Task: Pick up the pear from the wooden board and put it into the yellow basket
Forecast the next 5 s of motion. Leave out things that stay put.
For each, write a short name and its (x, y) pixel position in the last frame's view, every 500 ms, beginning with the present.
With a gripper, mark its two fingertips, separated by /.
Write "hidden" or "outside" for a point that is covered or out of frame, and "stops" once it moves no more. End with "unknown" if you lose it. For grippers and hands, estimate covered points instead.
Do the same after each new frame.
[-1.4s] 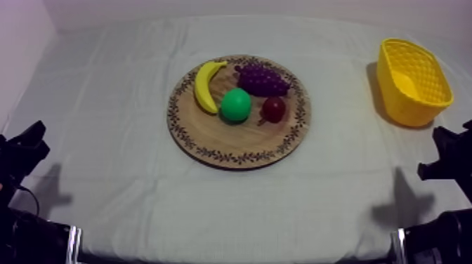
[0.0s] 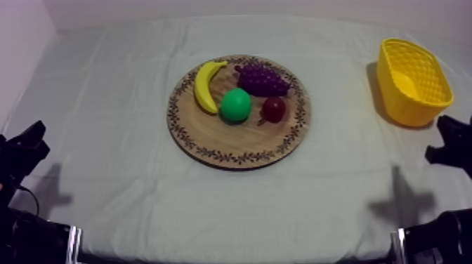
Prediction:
robot's right gripper: (436, 118)/(437, 118) (457, 42)/(458, 42) outside (385, 16)/(385, 16) (355, 32)/(356, 33) (300, 51)/(301, 52) (260, 59)/(261, 59) (239, 58)/(274, 60) (222, 64)/(273, 66) (220, 86)/(266, 87) (215, 105)/(257, 103)

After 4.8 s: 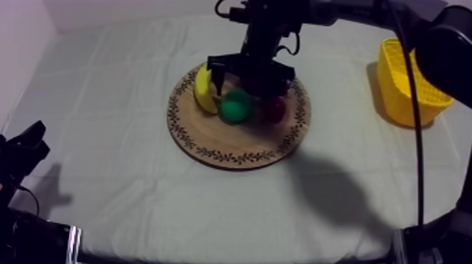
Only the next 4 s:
green toy pear: (236, 105) (238, 105) (242, 102) (316, 54) (396, 19) (424, 62) (406, 90) stops
robot's right gripper: (218, 97)/(261, 97) (216, 109)/(251, 106) (223, 108)/(249, 105) (265, 33)/(295, 35) (372, 16)/(396, 25) (396, 53)/(424, 67) (414, 34)/(452, 56) (460, 28)/outside (454, 95)/(455, 95)

